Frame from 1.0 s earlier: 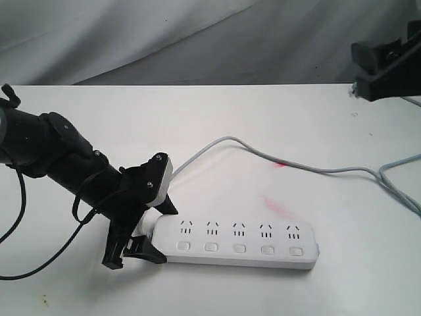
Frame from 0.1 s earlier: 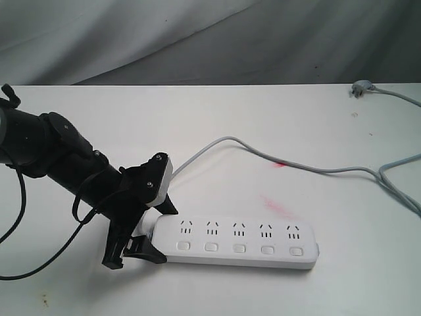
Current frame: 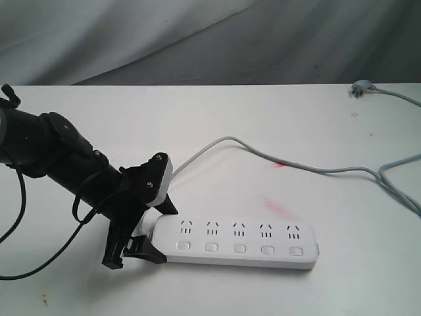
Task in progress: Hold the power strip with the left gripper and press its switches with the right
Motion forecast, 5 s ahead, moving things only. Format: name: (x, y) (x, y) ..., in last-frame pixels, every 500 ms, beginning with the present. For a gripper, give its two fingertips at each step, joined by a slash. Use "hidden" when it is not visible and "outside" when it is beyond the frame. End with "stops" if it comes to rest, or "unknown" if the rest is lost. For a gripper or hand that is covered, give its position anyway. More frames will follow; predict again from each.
left gripper: (165, 260)/(177, 213) (165, 260)/(177, 213) (165, 260)/(177, 213) (165, 260)/(177, 213) (165, 260)/(177, 213) (165, 260)/(177, 213) (165, 261)/(177, 213) (166, 245)/(175, 204) (165, 148)/(163, 133) (138, 65)/(139, 53) outside

